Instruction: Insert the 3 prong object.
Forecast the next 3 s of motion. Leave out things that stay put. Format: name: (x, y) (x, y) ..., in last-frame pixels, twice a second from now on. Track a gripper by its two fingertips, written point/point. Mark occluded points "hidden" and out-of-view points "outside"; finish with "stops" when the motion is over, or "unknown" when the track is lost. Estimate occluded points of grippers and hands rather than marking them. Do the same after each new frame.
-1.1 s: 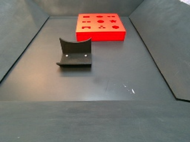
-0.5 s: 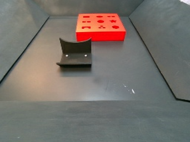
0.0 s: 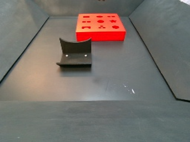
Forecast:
brown three-prong peg: (102, 0) (100, 0) (99, 2) (99, 11) (101, 15) (105, 17) (103, 25)
robot gripper: outside outside outside (94, 9)/(103, 8) (96, 13)/(105, 12) (101, 17)/(109, 16) (99, 24)/(107, 23)

